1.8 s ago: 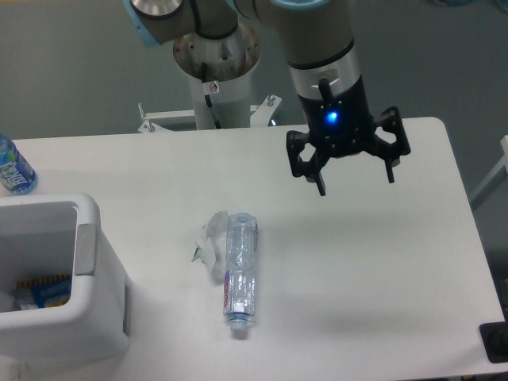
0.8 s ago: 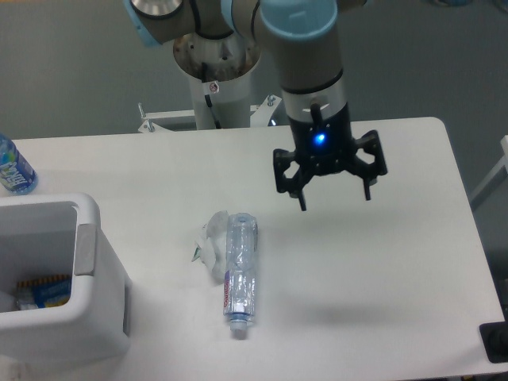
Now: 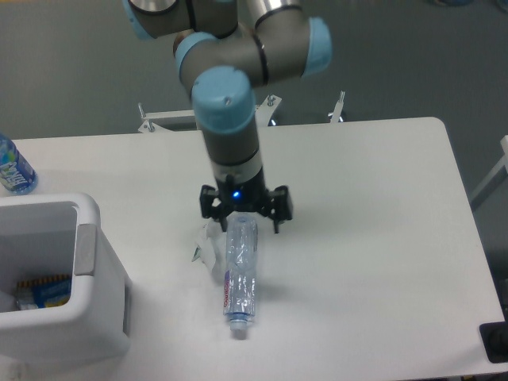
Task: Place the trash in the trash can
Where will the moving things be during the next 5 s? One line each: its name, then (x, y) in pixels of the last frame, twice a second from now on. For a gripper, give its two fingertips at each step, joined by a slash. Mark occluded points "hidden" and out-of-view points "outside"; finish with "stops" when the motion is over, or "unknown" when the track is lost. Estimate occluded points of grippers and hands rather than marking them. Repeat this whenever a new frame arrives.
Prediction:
crumpled white plastic wrapper: (213, 245) (213, 245) (213, 246) (214, 247) (211, 250) (209, 252) (194, 256) (172, 251) (114, 249) (45, 250) (26, 260)
clear plastic bottle: (240, 271) (240, 271) (240, 271) (240, 271) (254, 275) (268, 279) stops
gripper: (274, 227)/(227, 225) (245, 248)/(201, 243) (233, 255)/(191, 247) (214, 254)/(213, 254) (213, 252)/(213, 252) (192, 245)/(192, 245) (169, 238)/(169, 238) (188, 230)/(188, 230) (100, 224)/(100, 224) (2, 223)/(2, 223) (7, 242)/outside

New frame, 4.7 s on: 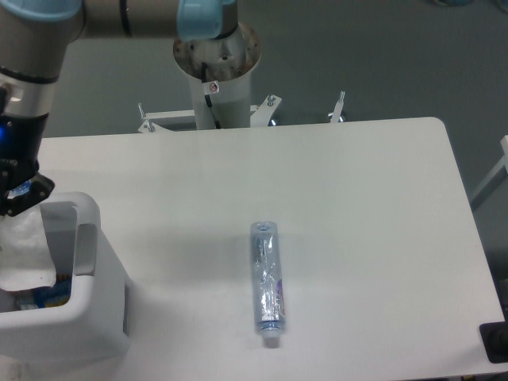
crumpled white plastic wrapper: (21, 252) (31, 266) (41, 281) (49, 292) stops
gripper: outside (26, 244)/outside (204, 251)/(132, 254) (323, 270)/(267, 284) (320, 312)/(271, 320) (305, 331)/(259, 339) (292, 335)/(247, 341) (290, 335)/(252, 341) (283, 336)/(259, 340) (276, 335)/(262, 337) (283, 334)/(271, 336)

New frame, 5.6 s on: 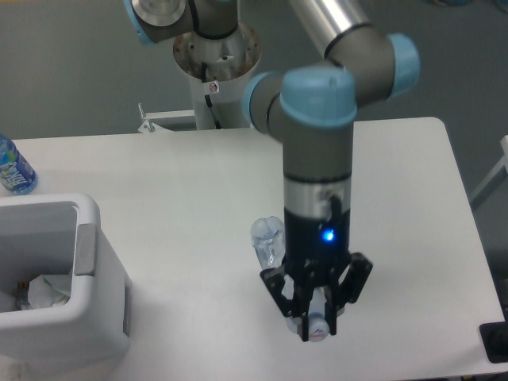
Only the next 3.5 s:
clear plastic bottle: (288, 275) (247, 258) (160, 250) (97, 251) (69, 262) (41, 274) (35, 286) (29, 299)
gripper: (322, 329)/(307, 332) (306, 298)/(289, 302) (179, 292)/(158, 294) (112, 287)/(89, 288) (28, 316)/(2, 316) (43, 328)/outside (106, 324)/(16, 325) (297, 257)/(226, 287)

